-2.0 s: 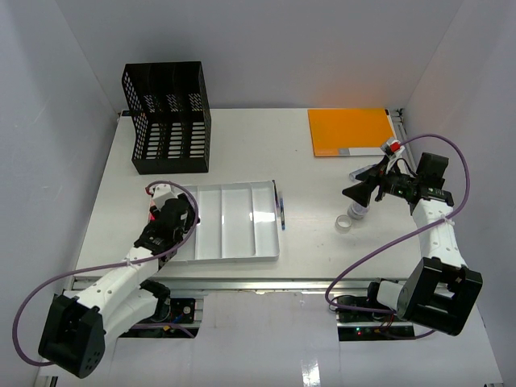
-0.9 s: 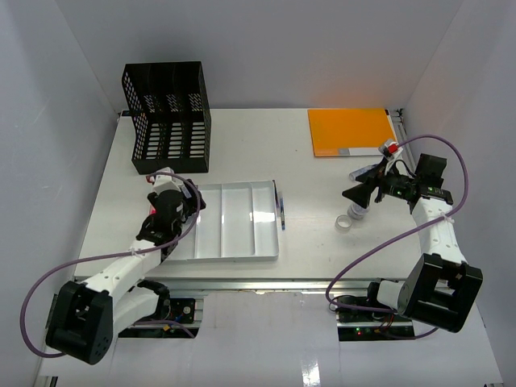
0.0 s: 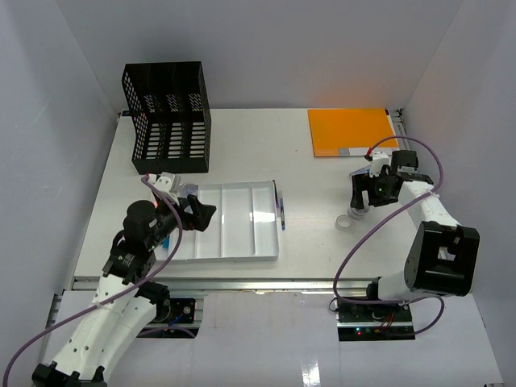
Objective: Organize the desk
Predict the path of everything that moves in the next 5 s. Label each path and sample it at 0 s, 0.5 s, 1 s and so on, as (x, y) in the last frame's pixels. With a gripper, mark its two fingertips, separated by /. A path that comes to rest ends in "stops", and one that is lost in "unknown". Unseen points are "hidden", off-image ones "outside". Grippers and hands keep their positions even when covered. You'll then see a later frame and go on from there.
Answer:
clear jar of paper clips: (358, 210) (358, 210) (318, 192) (272, 170) hidden hidden hidden (181, 232) (181, 232) (181, 232) hidden
robot's left gripper: (191, 199)/(215, 206) (186, 197)/(211, 205) (185, 197)/(210, 205) (177, 195)/(202, 205) (168, 195)/(195, 206) (164, 195)/(191, 206) (163, 195)/(190, 207) (164, 195)/(190, 205) (217, 189)/(235, 189) (277, 168)/(290, 168) (287, 184)/(291, 185)
robot's right gripper: (352, 205)/(373, 201) (348, 207)/(368, 206) (345, 202)/(360, 198) (272, 176)/(275, 161) (198, 224)/(193, 207) (182, 233)/(182, 217) (183, 242)/(182, 220) (213, 211)/(214, 187) (309, 176)/(324, 165) (345, 180)/(361, 173) (345, 179)/(361, 172)

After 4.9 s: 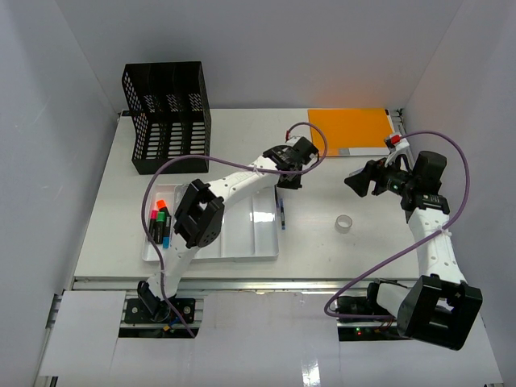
blue pen: (282, 211) (282, 211) (282, 211) (282, 212) (282, 213) (285, 214) (291, 218) (292, 211) (261, 207) (209, 213) (206, 224)
robot's left gripper: (285, 185)/(290, 185) (277, 187)/(283, 188) (275, 191)/(281, 192) (276, 193)/(281, 194) (279, 197)/(284, 198) (284, 198)/(287, 198) (291, 202)/(295, 202) (296, 191)/(300, 191) (265, 189)/(268, 189) (205, 192)/(209, 191) (197, 200)/(211, 199)

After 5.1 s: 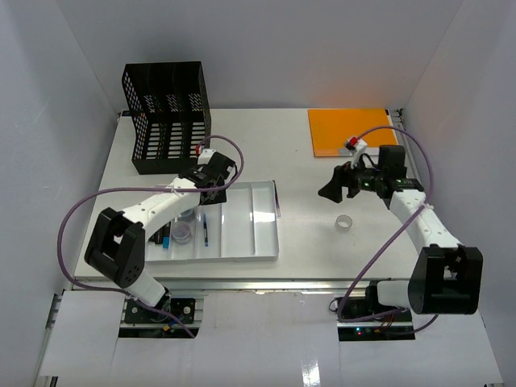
dark purple pen: (277, 198) (277, 198) (277, 198) (277, 198) (277, 198) (277, 198) (277, 198) (277, 198) (287, 201) (299, 203) (308, 202)
robot's left gripper: (198, 199)/(215, 198) (211, 207)/(234, 214) (211, 204)/(233, 216) stops
robot's right gripper: (319, 191)/(332, 181) (280, 193)/(295, 186) (276, 202)/(289, 195) (275, 201)/(291, 195) (284, 184)/(301, 180) (271, 170)/(286, 168) (264, 178)/(276, 177) (274, 183)/(282, 181) (278, 185)/(283, 184) (294, 188)/(296, 188) (301, 192)/(307, 188)

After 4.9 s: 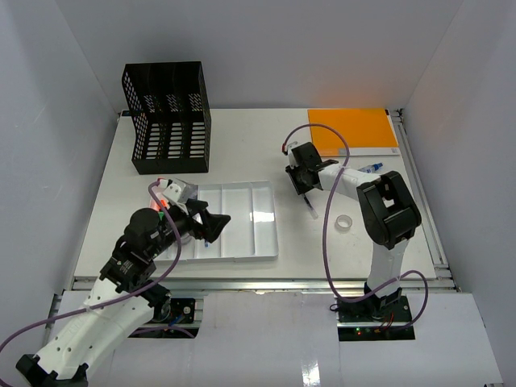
dark purple pen: (307, 202) (310, 202) (287, 184) (251, 180) (219, 200) (212, 212) (212, 214) hidden (213, 214) stops
robot's left gripper: (209, 203)/(230, 215) (209, 203)/(230, 217) (206, 201)/(227, 216) (196, 197)/(218, 213) (198, 196)/(220, 211) (198, 196)/(220, 212) (209, 200)/(229, 216) (240, 206)/(254, 216) (311, 210)/(326, 214) (332, 210)/(345, 214) (335, 212)/(346, 216)
robot's right gripper: (299, 190)/(304, 187) (305, 196)/(307, 195) (293, 188)/(294, 187) (232, 172)/(233, 172) (209, 199)/(210, 199) (206, 200)/(210, 200) (238, 176)/(246, 162) (320, 195)/(335, 176) (357, 197)/(377, 187) stops

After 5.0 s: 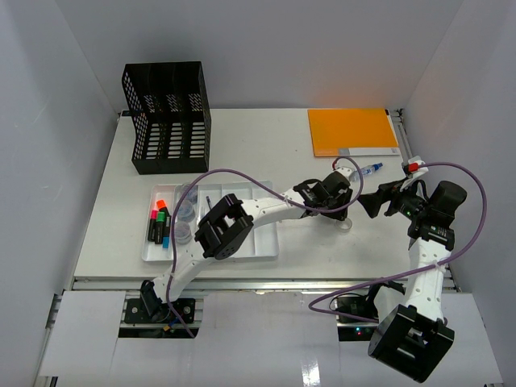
clear tape roll: (343, 223) (340, 227) (335, 229) (335, 229) (334, 228) (334, 228) (329, 209) (260, 194) (243, 208) (237, 217) (236, 219)
robot's left gripper: (335, 212)/(346, 216) (332, 215)/(346, 219) (331, 220)/(344, 224) (326, 220)/(340, 225) (325, 223)/(333, 225) (329, 222)/(330, 223) (323, 204)/(324, 204) (253, 189)/(254, 189) (235, 205)/(236, 206) (226, 203)/(236, 206) (216, 190)/(239, 199)
robot's right gripper: (358, 195)/(379, 185) (358, 195)/(378, 185) (357, 195)/(378, 185) (357, 196)/(377, 185) (357, 196)/(377, 186) (357, 196)/(377, 186) (357, 196)/(377, 186) (357, 197)/(377, 186) (355, 199)/(374, 192) (364, 165)/(383, 169) (363, 160)/(383, 169)

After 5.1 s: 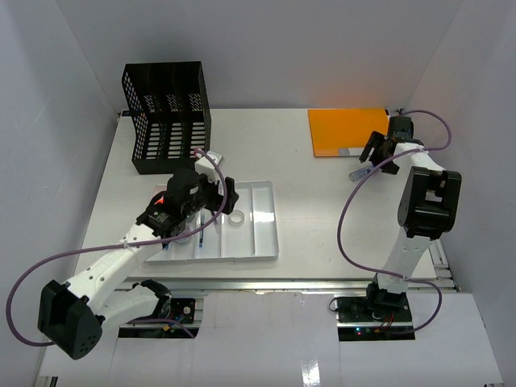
clear bottle with blue cap: (365, 172) (368, 175) (339, 184) (274, 195) (262, 210) (267, 216) stops
robot's left gripper: (213, 185)/(237, 195) (210, 179)/(235, 189) (207, 178)/(232, 188) (195, 174)/(222, 183) (192, 171)/(219, 180) (191, 171)/(219, 180) (197, 171)/(223, 182) (200, 176)/(225, 188) (200, 178)/(225, 190) stops
robot's right gripper: (363, 162)/(383, 171) (365, 171)/(373, 175) (334, 177)/(343, 178) (261, 192)/(267, 188) (255, 206)/(262, 203) (255, 204)/(268, 198) (318, 165)/(336, 155) (354, 190)/(377, 187) (364, 184)/(388, 186) (366, 184)/(390, 187) (363, 173)/(385, 180)

